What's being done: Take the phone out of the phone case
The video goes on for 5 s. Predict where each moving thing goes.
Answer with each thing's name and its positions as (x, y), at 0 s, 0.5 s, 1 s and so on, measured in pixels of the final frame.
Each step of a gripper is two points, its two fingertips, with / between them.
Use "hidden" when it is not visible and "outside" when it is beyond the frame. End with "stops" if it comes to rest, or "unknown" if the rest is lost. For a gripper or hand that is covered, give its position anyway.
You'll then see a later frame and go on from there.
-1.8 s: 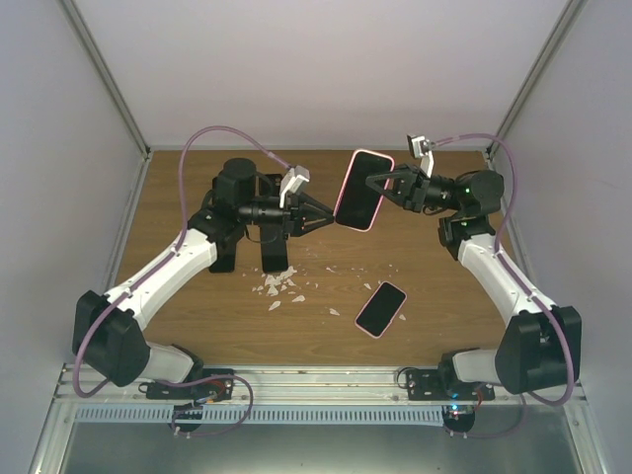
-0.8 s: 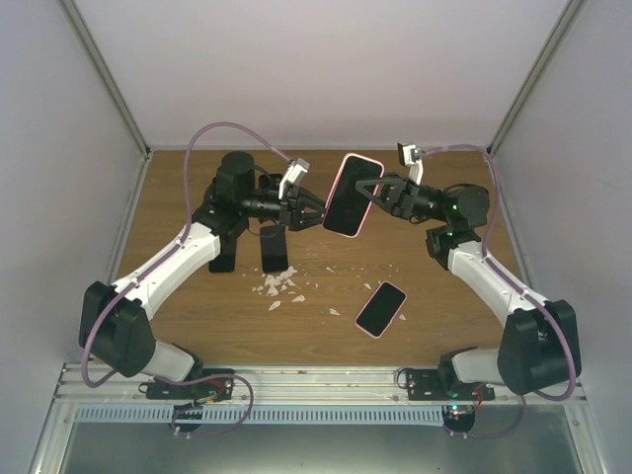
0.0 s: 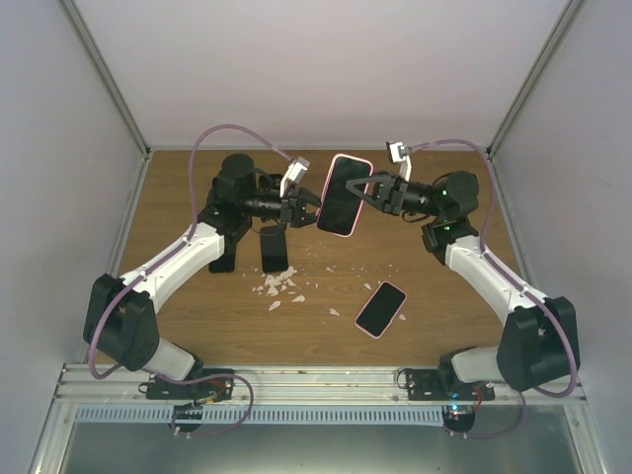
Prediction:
pink phone case: (345, 195) (345, 193) (335, 189) (325, 191) (317, 192) (317, 191) (316, 190) (316, 189) (317, 190) (293, 192) (295, 185)
black-screened phone: (345, 195) (345, 193) (335, 189) (325, 191) (317, 192) (317, 191) (317, 190) (317, 189) (318, 189) (322, 179) (335, 176)
robot's left gripper: (336, 212)/(336, 213) (336, 209)/(336, 209) (325, 202)/(327, 201) (316, 204)/(317, 203) (315, 207)/(316, 205) (313, 206)/(314, 204) (315, 205)/(316, 203) (315, 201)/(316, 199) (313, 201)/(314, 199) (292, 206)/(294, 204) (293, 200)/(295, 198)
robot's right gripper: (345, 186)/(344, 184) (345, 186)/(347, 178) (347, 183)/(362, 167) (320, 208)/(336, 182) (307, 220)/(321, 194) (314, 213)/(324, 195) (313, 208)/(321, 190) (316, 200)/(318, 195) (317, 200)/(318, 195) (327, 182)/(329, 179) (346, 178)/(348, 175)

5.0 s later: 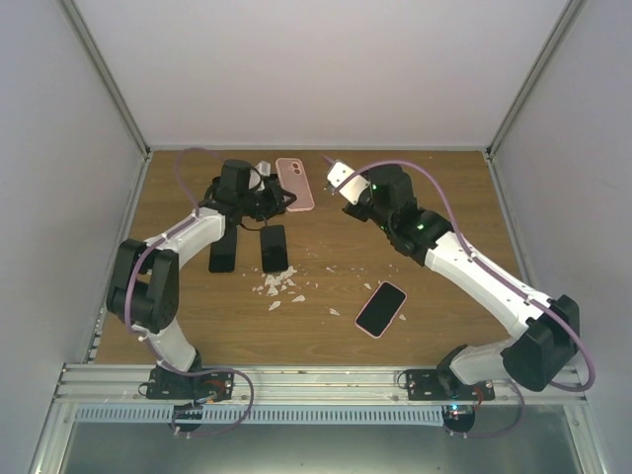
pink phone case: (295, 185) (308, 175) (317, 181) (318, 186) (319, 191) stops
black-screened phone: (336, 176) (344, 172) (350, 169) (350, 169) (350, 169) (355, 164) (359, 159) (347, 159) (335, 159) (329, 164) (327, 166)
robot's left gripper: (293, 200)/(295, 198) (306, 189)/(308, 188) (316, 195)/(318, 194) (313, 198)/(321, 195) (304, 198)/(321, 191) (298, 164)/(317, 158) (282, 154)/(296, 147) (287, 165)/(294, 153) (314, 171)/(319, 163) (319, 167)/(321, 163) (320, 167)/(321, 165)
robot's right gripper: (346, 178)/(348, 175) (354, 175)/(356, 172) (359, 174)/(361, 171) (359, 175)/(361, 172) (358, 174)/(360, 171) (360, 171)/(362, 168) (367, 167)/(369, 164) (349, 174)/(350, 171) (337, 178)/(338, 176) (331, 186)/(332, 184) (331, 194)/(334, 180)

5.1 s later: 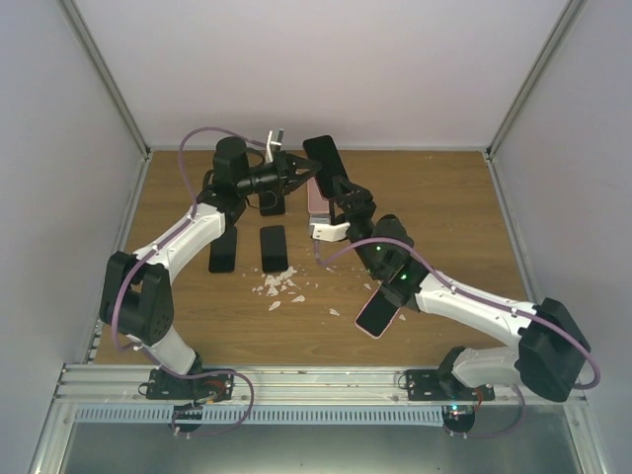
black-screened phone: (327, 167) (321, 199) (316, 230) (318, 236) (321, 243) (322, 248) stops
robot's left gripper: (318, 167)/(319, 165) (309, 190)/(310, 189) (310, 229)/(311, 228) (316, 240)/(318, 239) (318, 246)/(320, 245) (314, 248)/(321, 243) (306, 243)/(325, 232) (315, 243)/(337, 242) (313, 242)/(335, 242) stops
robot's right gripper: (332, 195)/(338, 176) (353, 204)/(368, 169) (371, 217)/(390, 179) (373, 218)/(394, 181) (372, 221)/(392, 184) (371, 221)/(392, 184) (378, 235)/(396, 198) (397, 285)/(405, 247) (404, 324)/(393, 287) (396, 328)/(377, 295) (386, 325)/(366, 294)

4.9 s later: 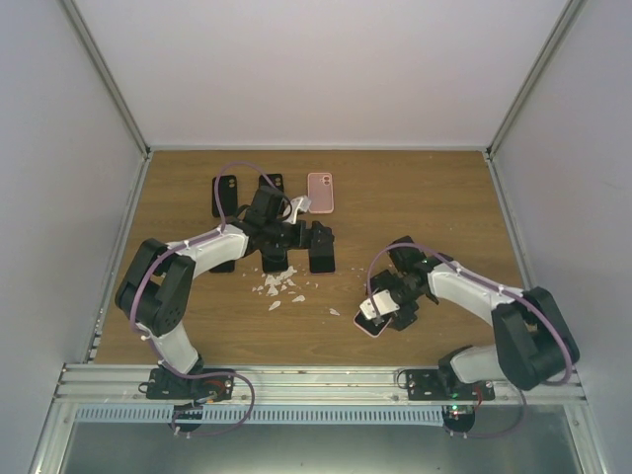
phone in pink case: (380, 309) (379, 310) (377, 307) (366, 278) (358, 245) (356, 234) (355, 236) (354, 240) (356, 242) (353, 246) (352, 247)
robot's left gripper: (310, 240)/(332, 238) (305, 237)/(328, 234) (304, 237)/(327, 234) (309, 237)/(329, 235) (316, 235)/(331, 233) (329, 237)/(339, 237) (336, 231)/(337, 230) (332, 236)/(333, 236) (333, 236)/(333, 237) (330, 238)/(330, 240) (328, 238)/(329, 240)
robot's right gripper: (388, 325)/(368, 294) (385, 325)/(366, 295) (383, 324)/(369, 297) (363, 292)/(360, 263) (349, 256)/(359, 230) (345, 246)/(360, 223) (346, 242)/(362, 219) (349, 249)/(363, 219) (362, 252)/(369, 225) (359, 260)/(361, 245) (355, 259)/(355, 256)

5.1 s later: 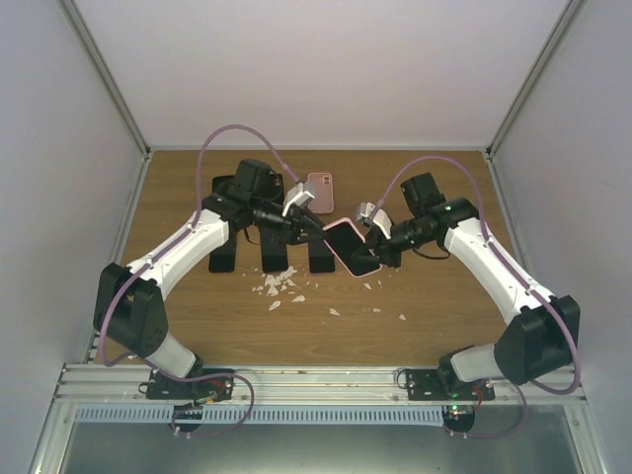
phone in pink case: (352, 247) (346, 238) (344, 236) (343, 236) (343, 237) (341, 243) (340, 252) (341, 243) (342, 238) (343, 239) (344, 247)
robot's left gripper: (326, 229)/(326, 235) (312, 208)/(312, 216) (311, 213)/(310, 221) (316, 216)/(316, 223) (317, 214)/(317, 217) (316, 215)/(316, 216) (316, 207)/(316, 208) (308, 201)/(310, 211) (313, 205)/(314, 217) (316, 207)/(317, 216) (312, 204)/(313, 208)
robot's right gripper: (353, 257)/(354, 254) (347, 248)/(347, 245) (345, 246)/(346, 243) (345, 247)/(345, 244) (344, 248)/(344, 245) (345, 249)/(345, 247) (342, 262)/(341, 259) (343, 251)/(343, 248) (343, 248)/(344, 246) (344, 248)/(344, 245) (345, 261)/(345, 258)

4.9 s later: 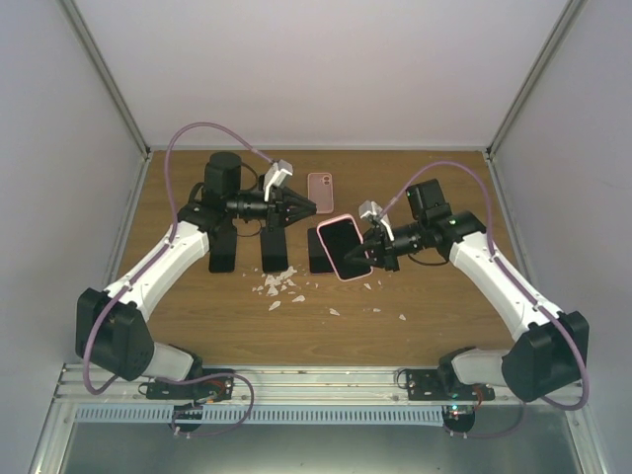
phone in pink case: (345, 247) (344, 245) (344, 243) (344, 243) (344, 244) (346, 247) (342, 252) (348, 234) (358, 210) (362, 200) (361, 211)
robot's left gripper: (314, 206)/(315, 210) (310, 202)/(312, 210) (316, 208)/(317, 217) (318, 210)/(317, 220) (321, 215)/(320, 221) (321, 222)/(321, 224) (324, 218)/(324, 222) (313, 211)/(313, 225) (331, 230)/(331, 241) (350, 229)/(349, 232) (347, 238)/(347, 240)
robot's right gripper: (346, 258)/(346, 255) (345, 255)/(345, 252) (345, 252)/(345, 249) (345, 253)/(345, 250) (345, 254)/(345, 251) (348, 258)/(348, 255) (343, 265)/(343, 262) (347, 249)/(347, 246) (356, 217)/(356, 215) (357, 210)/(357, 208) (364, 201)/(364, 196)

